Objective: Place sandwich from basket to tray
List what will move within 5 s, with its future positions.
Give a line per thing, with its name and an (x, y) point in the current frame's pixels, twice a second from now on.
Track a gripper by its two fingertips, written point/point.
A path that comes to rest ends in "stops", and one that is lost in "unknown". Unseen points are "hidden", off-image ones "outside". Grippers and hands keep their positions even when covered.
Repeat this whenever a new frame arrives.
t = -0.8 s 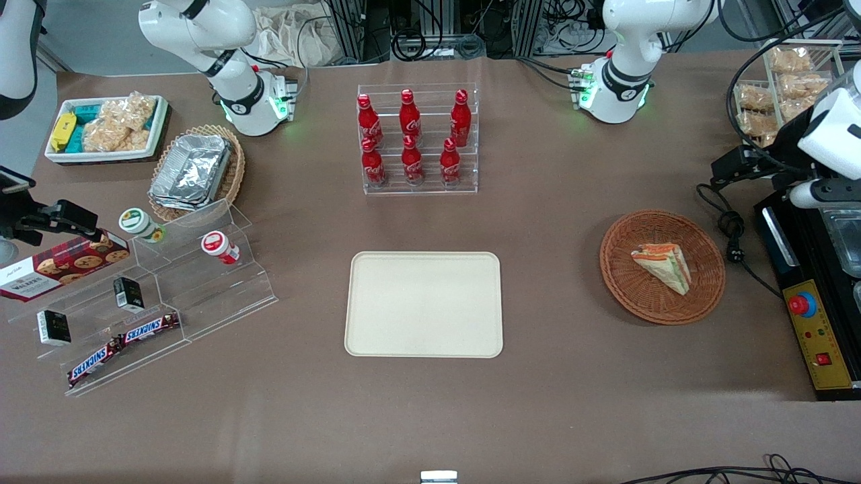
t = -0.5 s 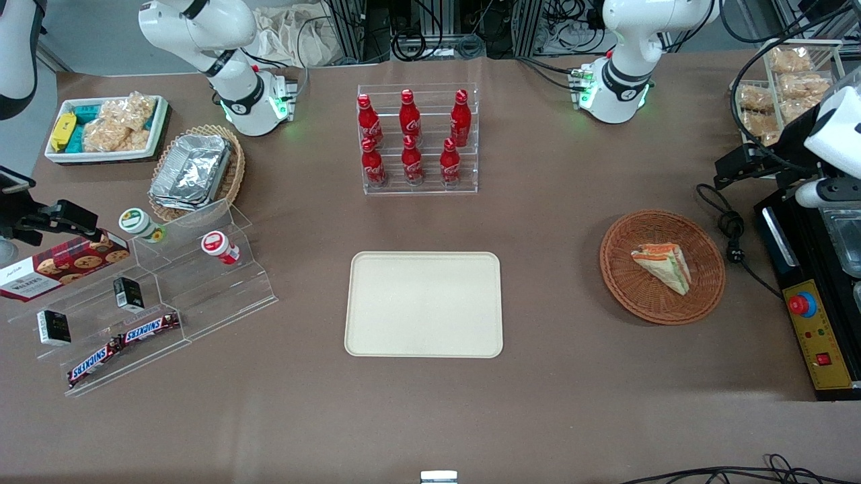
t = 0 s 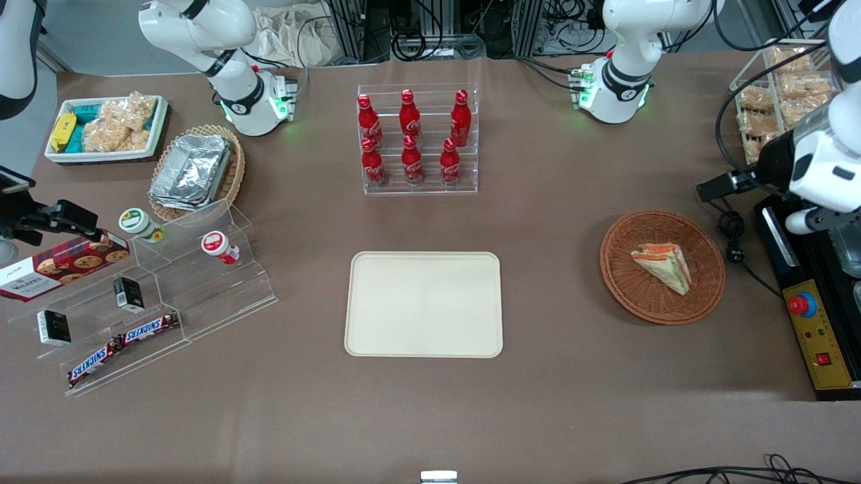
triangular sandwich: (666, 265) (666, 265) (666, 265) (667, 265) (663, 263) (606, 257) (515, 282) (496, 299) (490, 303) stops
right gripper: (698, 187)/(702, 199) (686, 214)/(690, 226) (674, 241)/(677, 254) (665, 265)/(667, 277) (661, 256)/(663, 270) (603, 248)/(606, 260) (507, 281)/(524, 287) (487, 298)/(505, 302) (481, 302)/(500, 306) (541, 260)/(555, 269) (612, 211)/(621, 225)

